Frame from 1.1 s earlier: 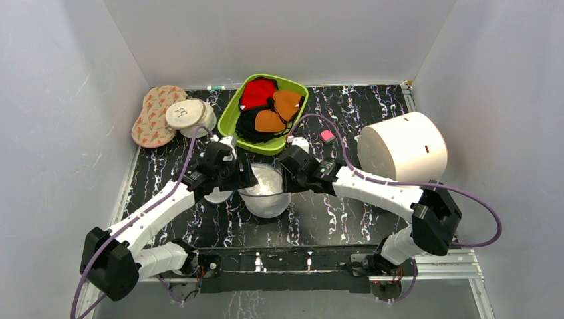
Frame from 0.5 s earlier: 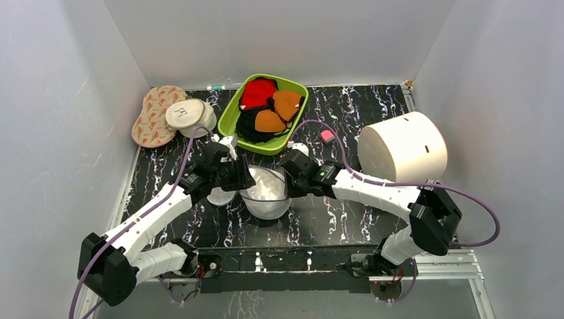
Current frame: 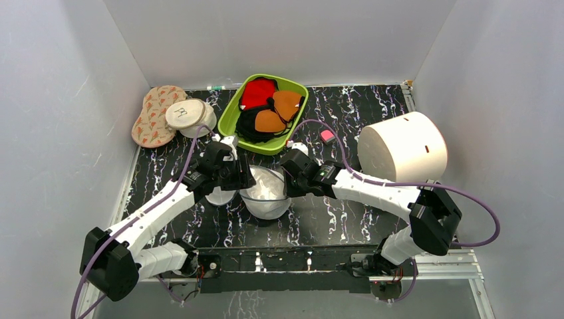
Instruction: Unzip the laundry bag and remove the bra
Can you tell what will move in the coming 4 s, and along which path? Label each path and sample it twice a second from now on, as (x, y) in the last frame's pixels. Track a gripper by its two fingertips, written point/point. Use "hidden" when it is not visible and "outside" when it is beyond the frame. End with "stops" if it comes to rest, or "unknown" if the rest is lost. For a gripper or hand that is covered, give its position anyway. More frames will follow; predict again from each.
white bra: (265, 188) (265, 187) (265, 187) (262, 182) (255, 148) (261, 104) (274, 75) (259, 80) (266, 100)
robot's left gripper: (243, 184)/(255, 182) (250, 183)/(254, 183) (253, 182)/(253, 182) (257, 169)/(257, 169) (250, 127)/(250, 127) (255, 65)/(255, 65) (257, 33)/(257, 33) (262, 59)/(262, 59) (253, 107)/(253, 107)

